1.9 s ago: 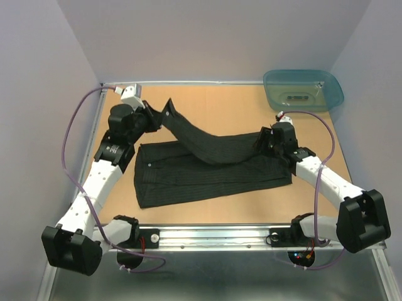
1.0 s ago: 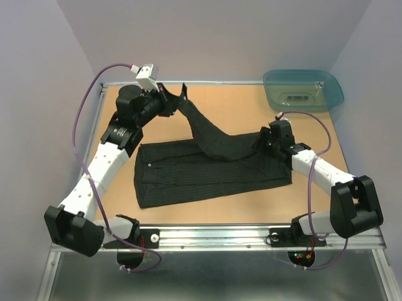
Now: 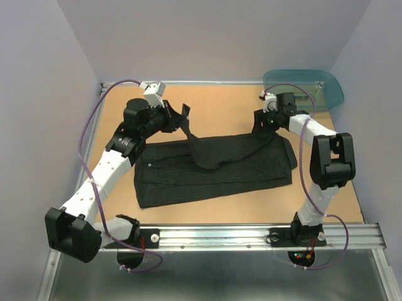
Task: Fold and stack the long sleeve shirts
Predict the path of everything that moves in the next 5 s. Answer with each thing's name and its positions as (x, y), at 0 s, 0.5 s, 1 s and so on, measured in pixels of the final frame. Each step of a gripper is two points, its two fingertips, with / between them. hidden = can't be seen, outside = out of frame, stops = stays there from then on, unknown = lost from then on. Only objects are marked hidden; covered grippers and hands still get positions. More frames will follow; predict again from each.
robot's left gripper: (185, 118)/(185, 118) (186, 118)/(186, 118) (183, 120)/(183, 120) (181, 130)/(181, 130) (170, 147)/(170, 147) (152, 158)/(162, 153) (163, 155)/(177, 155) (202, 157)/(214, 162) (204, 161)/(215, 165) (200, 165)/(210, 169) (200, 164)/(209, 166)
robot's right gripper: (252, 132)/(260, 130) (248, 143)/(254, 141) (256, 142)/(257, 142) (266, 146)/(266, 146) (264, 146)/(271, 145) (263, 135)/(275, 137) (266, 141)/(277, 146) (274, 144)/(282, 151) (275, 145)/(279, 150) (277, 148)/(277, 148) (287, 142)/(287, 142)

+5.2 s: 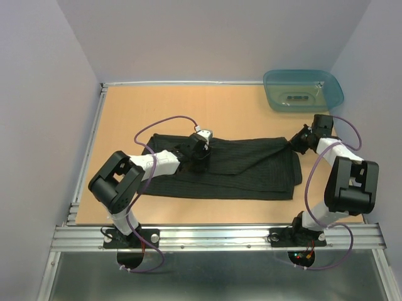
robot's left gripper: (200, 164)/(209, 166) (197, 160)/(207, 163) (184, 152)/(198, 152) (156, 161)/(170, 153) (158, 160)/(170, 153) (164, 159)/(165, 159) (161, 152)/(161, 152) (153, 148)/(153, 148) (148, 156)/(159, 152) (151, 143)/(166, 138) (164, 150)/(177, 143)
robot's right gripper: (287, 144)/(287, 144) (283, 159)/(283, 159) (284, 161)/(284, 161) (284, 163)/(284, 163) (283, 164)/(283, 164) (283, 164)/(284, 164) (284, 164)/(284, 164) (284, 165)/(284, 165) (281, 164)/(290, 172) (275, 143)/(286, 151) (266, 154)/(274, 162)

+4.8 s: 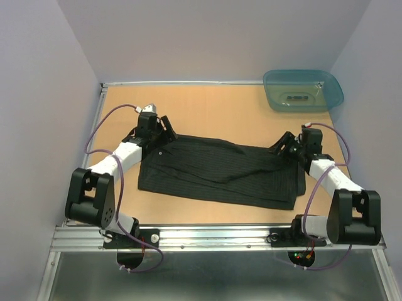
robot's left gripper: (163, 141)/(176, 135) (160, 159)/(171, 150) (145, 148)/(156, 140) (151, 149)/(157, 146) (155, 152)/(155, 152) (151, 143)/(151, 143) (144, 152)/(157, 149) (164, 124)/(176, 119) (164, 147)/(172, 141) (156, 151)/(163, 144) (153, 134)/(168, 127)
robot's right gripper: (266, 150)/(275, 157) (266, 143)/(275, 150) (243, 135)/(254, 137) (224, 159)/(235, 158) (226, 163)/(237, 163) (229, 165)/(240, 165) (229, 166)/(241, 166) (223, 130)/(232, 132) (230, 137)/(236, 142) (274, 129)/(279, 136) (267, 129)/(275, 136)

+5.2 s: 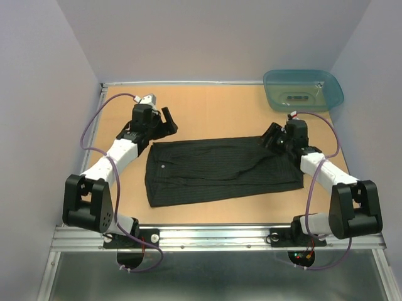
dark pinstriped long sleeve shirt: (223, 169) (223, 169) (225, 169) (225, 169) (224, 169) (222, 169) (208, 156) (205, 151) (205, 151) (208, 150) (218, 149)
robot's left gripper: (161, 132)/(177, 127) (229, 154)/(240, 159) (243, 177)/(244, 177) (238, 177)/(244, 181) (197, 135)/(213, 137) (164, 148)/(180, 145) (161, 170)/(175, 162) (173, 171)/(187, 167) (162, 158)/(172, 156) (165, 167)/(173, 165) (188, 185)/(199, 184)
robot's right gripper: (257, 140)/(268, 146) (245, 144)/(253, 149) (255, 151)/(260, 158) (273, 142)/(279, 149) (259, 155)/(270, 161) (243, 167)/(260, 174) (229, 141)/(245, 142) (221, 125)/(237, 121) (226, 142)/(239, 144) (222, 138)/(234, 139) (233, 129)/(247, 128)

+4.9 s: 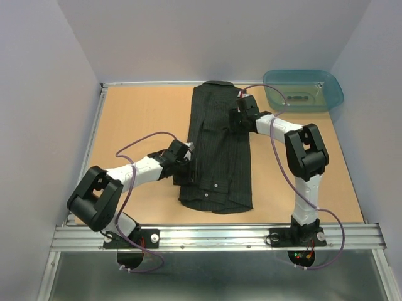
dark pinstriped long sleeve shirt: (218, 149) (218, 149) (218, 149) (218, 149) (218, 149) (218, 151) (217, 140) (217, 125) (216, 121) stops
robot's left gripper: (189, 184)/(199, 184) (180, 180)/(196, 177) (175, 192)/(191, 189) (179, 195)/(192, 192) (186, 195)/(186, 195) (187, 197)/(187, 197) (186, 170)/(186, 170) (188, 137)/(188, 137) (191, 125)/(191, 125) (193, 117)/(193, 117) (188, 114)/(201, 109)
robot's right gripper: (232, 129)/(246, 129) (244, 142)/(259, 144) (245, 182)/(259, 187) (243, 196)/(255, 202) (248, 201)/(249, 201) (250, 203)/(250, 203) (244, 165)/(244, 165) (247, 137)/(247, 137) (245, 129)/(245, 129) (248, 124)/(248, 124) (244, 116)/(256, 120)

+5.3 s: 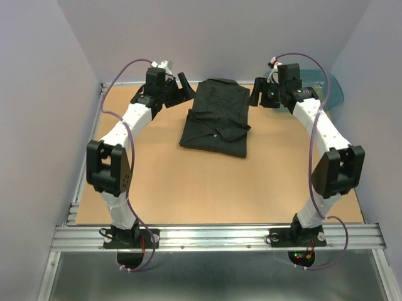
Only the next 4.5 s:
robot's left gripper: (182, 100)/(196, 95) (175, 142)/(190, 138) (171, 151)/(186, 147) (168, 152)/(183, 148) (159, 169)/(172, 161) stops
robot's right gripper: (247, 104)/(260, 105) (238, 141)/(248, 141) (228, 123)/(237, 124) (216, 118)/(227, 115) (184, 145)/(191, 135) (186, 141)/(192, 133) (188, 132)/(190, 129) (195, 123)/(195, 123) (217, 110)/(217, 110) (220, 103)/(220, 103)

